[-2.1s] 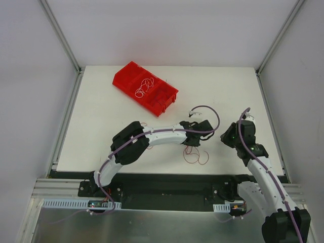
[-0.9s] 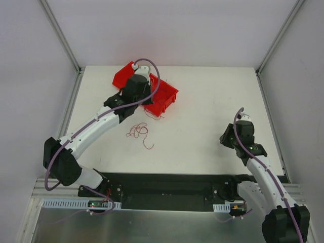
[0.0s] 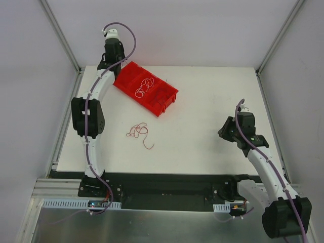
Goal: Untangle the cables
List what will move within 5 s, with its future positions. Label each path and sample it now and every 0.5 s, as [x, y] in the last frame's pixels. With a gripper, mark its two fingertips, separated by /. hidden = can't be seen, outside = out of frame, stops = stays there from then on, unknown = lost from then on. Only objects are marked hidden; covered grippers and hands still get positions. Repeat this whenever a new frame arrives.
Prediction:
thin red cable: [124, 69] [128, 76] stops
thin red cable: [140, 133] [140, 133] [140, 133] [140, 133] [140, 133] [140, 133] [142, 134] [148, 136] [153, 135] [154, 135] [158, 133]
robot's left gripper: [119, 53]/[120, 53] [128, 67]/[128, 66] [125, 73]/[134, 71] [112, 64]/[125, 59] [127, 131]/[137, 126] [126, 134]/[136, 129] [127, 132]/[137, 128] [128, 132]/[138, 128] [129, 132]/[139, 129] [131, 133]/[140, 130] [147, 137]/[155, 137]
robot's right gripper: [219, 132]/[222, 133] [223, 128]/[226, 129] [223, 126]/[225, 127] [203, 127]/[210, 127] [161, 138]/[168, 138] [142, 133]/[146, 135] [144, 137]/[149, 138] [149, 138]/[155, 138] [157, 135]/[163, 135] [156, 136]/[156, 136] [161, 125]/[161, 125]

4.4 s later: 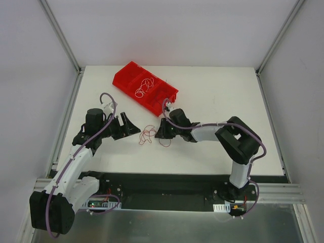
thin red cable: [153, 135] [158, 133] [163, 131] [169, 131] [178, 134] [186, 136] [181, 141] [172, 146] [163, 152] [161, 153] [160, 151]
robot's left gripper: [131, 133]/[140, 129] [146, 138]/[155, 138] [153, 119]/[161, 123] [172, 132]/[175, 134] [160, 132]/[163, 132] [151, 126]/[158, 127] [149, 128]/[159, 129] [149, 132]/[159, 133] [149, 138]/[163, 141] [161, 145]/[176, 154] [162, 147]/[170, 153]
robot's right gripper: [155, 136]/[157, 136] [160, 126]/[160, 126] [167, 125]/[167, 125] [173, 115]/[173, 115] [217, 93]/[217, 93] [197, 107]/[197, 107] [178, 135]/[178, 135] [163, 140]/[164, 140] [175, 129]/[184, 129] [202, 133]/[213, 133] [203, 134]/[214, 134]

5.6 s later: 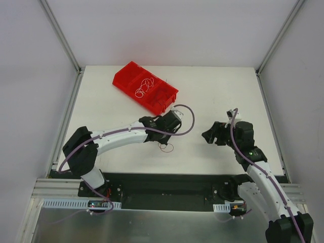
thin red cable: [165, 144] hidden [133, 69] [130, 72] [129, 75] stops
robot's left gripper: [163, 138]/[163, 138] [146, 86]/[146, 86] [134, 64]/[134, 63] [129, 67]/[129, 67] [125, 76]/[125, 76] [124, 81]/[129, 74] [122, 74]/[129, 67] [126, 67]/[132, 62] [130, 70]/[130, 70] [127, 75]/[128, 75] [117, 59]/[127, 56]

